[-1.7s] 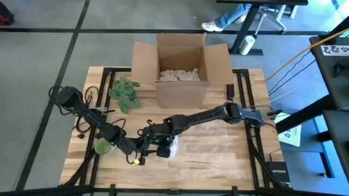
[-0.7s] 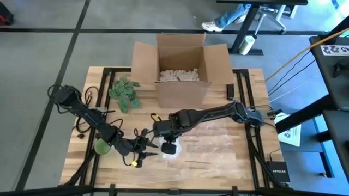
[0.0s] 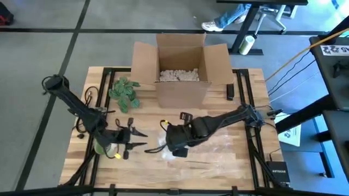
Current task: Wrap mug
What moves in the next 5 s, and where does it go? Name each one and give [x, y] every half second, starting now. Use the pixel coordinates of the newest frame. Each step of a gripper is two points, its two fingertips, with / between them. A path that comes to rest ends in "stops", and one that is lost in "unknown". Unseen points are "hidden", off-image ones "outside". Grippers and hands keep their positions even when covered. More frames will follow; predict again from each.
left gripper: [148, 136]/[147, 143] [144, 136]/[144, 143] [141, 137]/[140, 144] [139, 135]/[138, 142] [145, 124]/[144, 131] [146, 122]/[146, 128] [146, 123]/[145, 129] [145, 127]/[144, 133] [144, 129]/[142, 135] stops
right gripper: [171, 146]/[170, 136] [181, 150]/[183, 143] [191, 153]/[196, 149] [198, 152]/[205, 150] [192, 128]/[194, 125] [181, 127]/[182, 120] [170, 131]/[171, 122] [167, 138]/[168, 129] [166, 139]/[170, 133] [168, 139]/[170, 136] [168, 136]/[171, 133]

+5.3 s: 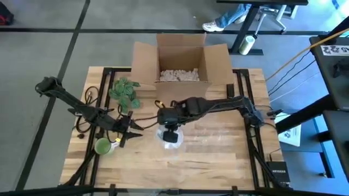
bubble-wrapped white mug: [170, 133] [175, 106] [177, 75] [182, 44] [179, 64] [178, 72] [178, 79] [177, 80] stops
clear bubble wrap sheet: [201, 138] [196, 139] [184, 144] [181, 145] stops
right gripper: [167, 129]/[170, 126] [177, 103]/[178, 100] [187, 75]/[188, 72] [190, 44]/[191, 41] [183, 59]/[183, 57] [181, 67]/[182, 64] [179, 74]/[181, 71] [179, 76]/[181, 74] [179, 77]/[181, 75] [179, 75]/[180, 70] [181, 71]/[180, 64]

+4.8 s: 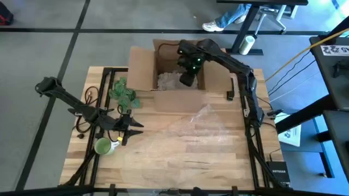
left gripper: [144, 126]/[143, 132] [144, 126]/[143, 132] [144, 126]/[143, 132] [144, 126]/[143, 132] [144, 126]/[143, 132] [144, 126]/[144, 131] [144, 125]/[143, 131] [139, 125]/[139, 131] [129, 126]/[130, 132] [116, 129]/[116, 135] [105, 134]/[102, 139]
right gripper: [179, 73]/[179, 65] [182, 69]/[181, 61] [182, 69]/[181, 61] [194, 58]/[193, 50] [194, 53]/[196, 48] [188, 92]/[187, 86] [190, 128]/[188, 122] [188, 147]/[187, 142] [178, 143]/[178, 139] [172, 140]/[172, 138] [172, 140]/[172, 138]

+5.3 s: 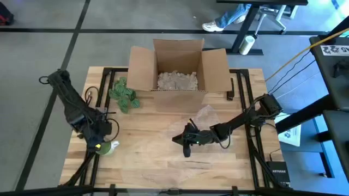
green mug: [105, 146] [105, 146] [105, 146] [106, 146] [110, 145] [118, 143] [133, 145] [149, 142] [153, 141] [157, 139] [156, 138]
clear bubble wrap sheet: [181, 145] [181, 145] [181, 145] [181, 145] [181, 145] [181, 145] [181, 145] [181, 145] [183, 145] [186, 145] [188, 146]
left gripper: [105, 138]/[97, 143] [105, 142]/[96, 144] [104, 143]/[96, 145] [104, 143]/[98, 145] [106, 143]/[102, 144] [113, 141]/[109, 143] [128, 142]/[124, 143] [143, 139]/[140, 140] [148, 137]/[144, 139] [152, 135]/[148, 137] [151, 134]/[147, 136]
right gripper: [172, 140]/[172, 138] [172, 140]/[172, 138] [172, 140]/[172, 138] [172, 141]/[172, 138] [172, 141]/[172, 139] [172, 142]/[173, 139] [190, 123]/[190, 120] [208, 127]/[209, 121] [211, 131]/[211, 125] [214, 135]/[213, 130] [207, 141]/[206, 137]

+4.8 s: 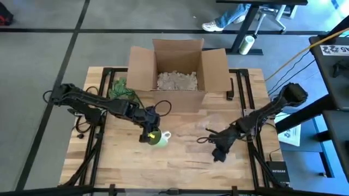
green mug: [158, 138] [152, 138] [145, 140] [142, 146] [142, 146] [145, 143] [153, 141] [160, 140] [163, 141] stops
clear bubble wrap sheet: [188, 145] [189, 146] [191, 147] [190, 144] [190, 143] [190, 142] [193, 141] stops
left gripper: [153, 134]/[149, 136] [147, 134]/[143, 136] [140, 136]/[136, 138] [137, 142]/[133, 143] [136, 142]/[133, 144] [140, 140]/[136, 141] [148, 137]/[144, 139] [156, 137]/[152, 139] [160, 139]/[155, 140] [161, 139]/[155, 140] [163, 138]/[154, 137]
right gripper: [215, 141]/[214, 136] [196, 142]/[196, 138] [179, 143]/[178, 140] [168, 136]/[168, 134] [167, 134]/[167, 131] [173, 135]/[173, 132] [183, 132]/[183, 130] [190, 132]/[190, 130] stops

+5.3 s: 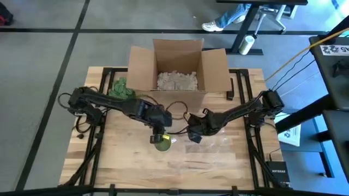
clear bubble wrap sheet: [194, 140] [194, 140] [194, 140] [194, 140] [194, 140] [194, 140] [194, 140] [194, 140] [194, 140] [192, 140] [187, 138]
left gripper: [164, 135]/[155, 133] [156, 129]/[151, 131] [147, 124]/[147, 129] [145, 121]/[145, 127] [143, 119]/[143, 124] [143, 116]/[143, 121] stops
right gripper: [191, 132]/[191, 130] [180, 132]/[180, 130] [168, 131]/[168, 130] [191, 131]/[192, 130] [212, 130]/[213, 128] [224, 127]/[225, 122] [225, 130]/[225, 123] [218, 131]/[218, 125] [214, 129]/[214, 126] [201, 126]/[201, 124] [185, 125]/[185, 124]

